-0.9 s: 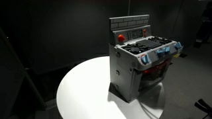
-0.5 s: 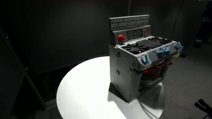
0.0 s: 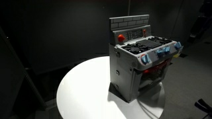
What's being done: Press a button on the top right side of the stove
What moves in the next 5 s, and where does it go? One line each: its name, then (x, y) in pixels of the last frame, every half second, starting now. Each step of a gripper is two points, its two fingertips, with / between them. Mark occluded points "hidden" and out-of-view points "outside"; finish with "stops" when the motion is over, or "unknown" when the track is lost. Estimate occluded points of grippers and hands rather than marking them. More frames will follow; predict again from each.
black robot gripper: (190, 42)/(202, 39) (177, 38)/(188, 35) (165, 34)/(175, 31) (153, 31)/(164, 28) (149, 31)/(159, 28) (145, 31)/(155, 27) (145, 31)/(155, 27) (148, 32)/(158, 28) (155, 32)/(166, 29) (165, 30)/(176, 27) (176, 26)/(186, 24)

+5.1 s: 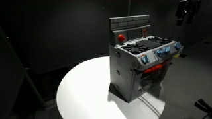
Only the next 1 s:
black robot gripper: (179, 25)/(189, 23) (185, 26)/(195, 24) (185, 27)/(195, 25)

